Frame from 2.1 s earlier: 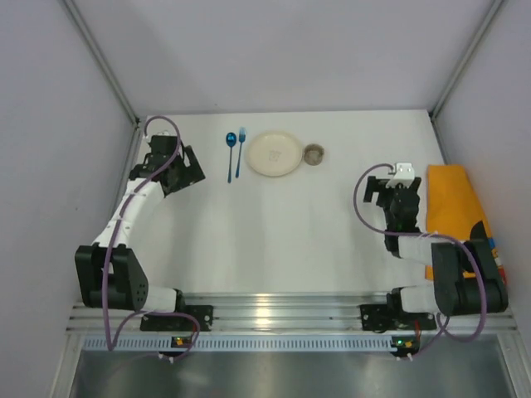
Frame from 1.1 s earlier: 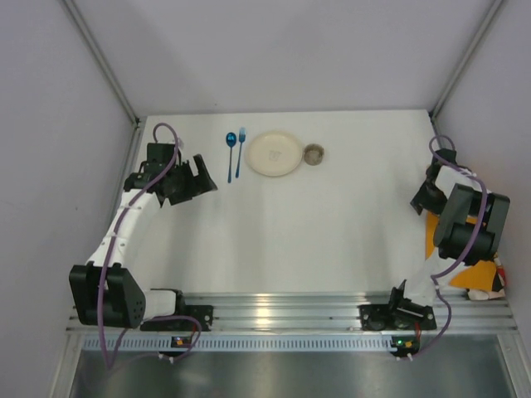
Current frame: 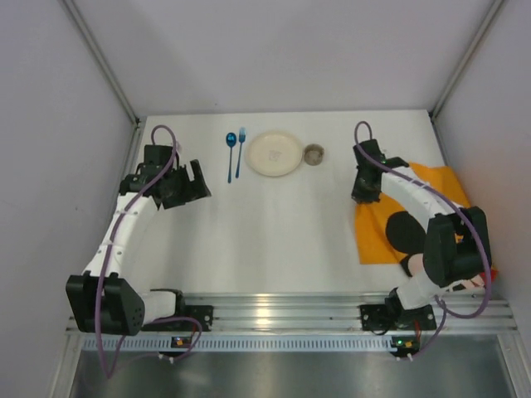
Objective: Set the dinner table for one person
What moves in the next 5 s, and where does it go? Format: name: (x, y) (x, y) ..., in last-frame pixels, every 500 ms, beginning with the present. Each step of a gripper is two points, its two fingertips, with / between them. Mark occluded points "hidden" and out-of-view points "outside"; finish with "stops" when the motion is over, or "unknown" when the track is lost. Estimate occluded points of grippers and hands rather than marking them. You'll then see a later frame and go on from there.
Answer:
orange Mickey Mouse placemat: (426, 226) (361, 225) (315, 233) (316, 233) (316, 233) (316, 233) (314, 233) stops
robot's left gripper: (185, 202)/(210, 194) (180, 203)/(205, 195) (178, 207)/(203, 199) (223, 241)/(245, 239) (229, 263)/(242, 262) (236, 263)/(236, 263) (226, 256)/(226, 256) (202, 251)/(234, 250) (208, 163)/(229, 155) (217, 152)/(234, 145) (220, 152)/(233, 148)
robot's right gripper: (361, 201)/(361, 201) (273, 213)/(274, 213) (219, 207)/(245, 214) (312, 196)/(338, 207) (344, 199)/(369, 212) (350, 202)/(376, 215) (353, 204)/(378, 217) (350, 203)/(374, 216) (351, 179)/(377, 188) (345, 186)/(370, 196) (355, 180)/(382, 192)

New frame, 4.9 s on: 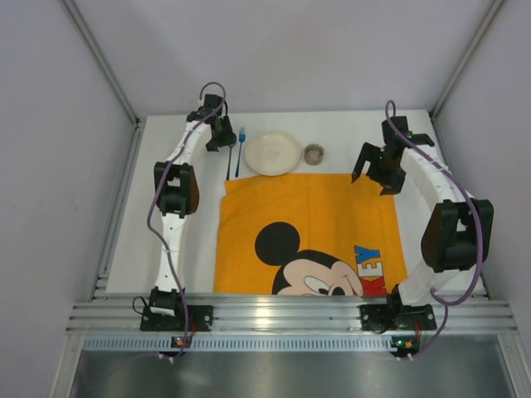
blue spoon: (230, 156) (227, 155) (215, 157) (221, 185) (237, 231) (239, 239) (239, 239) (238, 239) (233, 235) stops
robot's left gripper: (219, 151)/(232, 147) (226, 154)/(226, 154) (215, 152)/(215, 152) (232, 200)/(232, 200) (238, 226)/(238, 226) (232, 188)/(247, 187) (224, 189)/(231, 188) (227, 180)/(227, 180) (205, 184)/(225, 182) (224, 216)/(229, 216) (234, 233)/(237, 233)
robot's right gripper: (353, 182)/(380, 193) (357, 196)/(385, 208) (355, 205)/(382, 217) (354, 202)/(380, 213) (356, 211)/(384, 222) (358, 214)/(385, 224) (359, 214)/(387, 225) (361, 217)/(390, 226) (361, 217)/(390, 226) (309, 209)/(336, 211) (307, 209)/(334, 212)

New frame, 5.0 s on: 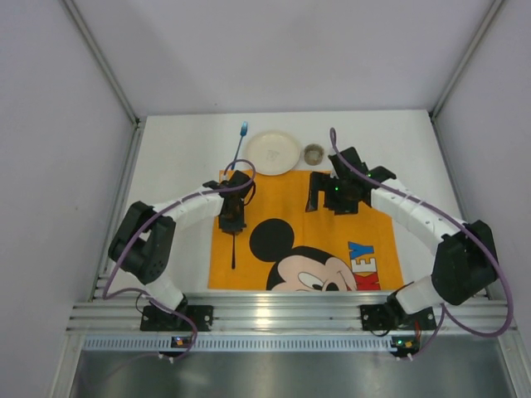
blue spoon: (233, 235) (236, 234) (262, 223) (338, 226) (357, 233) (361, 235) stops
cream plate: (273, 153) (273, 153) (273, 153) (273, 153) (273, 153) (273, 153) (273, 153) (275, 152) (281, 167) (293, 223) (298, 237)
robot's left gripper: (234, 233)/(237, 233) (235, 233)/(235, 233) (261, 206)/(261, 206) (342, 227)/(342, 227) (357, 228)/(364, 226) (317, 188)/(341, 183) (235, 155)/(247, 150) (250, 159)/(250, 159) (253, 157)/(253, 157) (265, 215)/(265, 215) (260, 224)/(283, 227)
robot's right gripper: (307, 209)/(334, 212) (318, 220)/(346, 222) (331, 216)/(360, 220) (390, 213)/(423, 227) (396, 218)/(429, 233) (387, 218)/(420, 232) (377, 208)/(409, 221) (375, 197)/(405, 210) (373, 194)/(403, 206) (353, 177)/(381, 187) (325, 145)/(348, 155)

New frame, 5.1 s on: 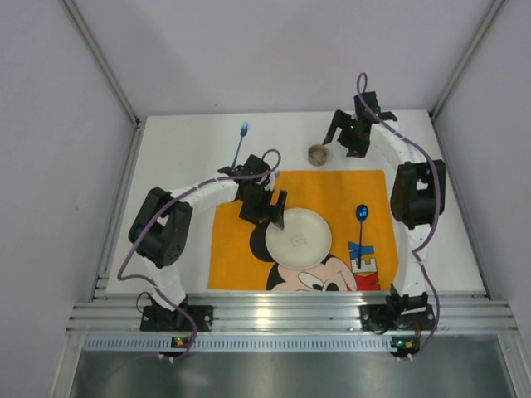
blue fork: (239, 146) (239, 146) (239, 146) (239, 146) (239, 146) (237, 144) (235, 143) (235, 214) (239, 234) (241, 235) (243, 235)
cream plate: (299, 238) (299, 238) (299, 238) (299, 238) (299, 238) (299, 238) (299, 238) (299, 238) (304, 238) (310, 239) (314, 239)
small brownish cup: (318, 155) (331, 164) (346, 175) (361, 186) (359, 194) stops
robot's left gripper: (260, 224)/(283, 227) (246, 208)/(270, 208) (222, 160)/(247, 158) (226, 158)/(249, 158) (227, 158)/(250, 157) (236, 147)/(236, 147) (235, 145)/(235, 145) (234, 210)/(234, 210) (239, 235)/(265, 232) (196, 191)/(226, 192) (178, 211)/(205, 211)
robot's right gripper: (323, 144)/(345, 155) (323, 154)/(329, 157) (339, 152)/(340, 152) (371, 187)/(372, 187) (359, 195)/(374, 201) (364, 198)/(381, 204) (362, 190)/(390, 200) (366, 188)/(394, 199) (369, 199)/(398, 210) (368, 191)/(396, 201) (376, 189)/(406, 196)

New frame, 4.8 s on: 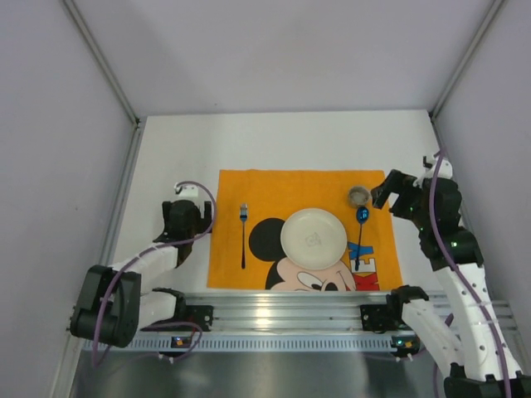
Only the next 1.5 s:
robot's left gripper: (177, 218)/(205, 217) (178, 193)/(204, 193) stops
robot's right gripper: (374, 189)/(404, 197) (375, 188)/(403, 197) (368, 216)/(397, 218) (368, 193)/(397, 193)

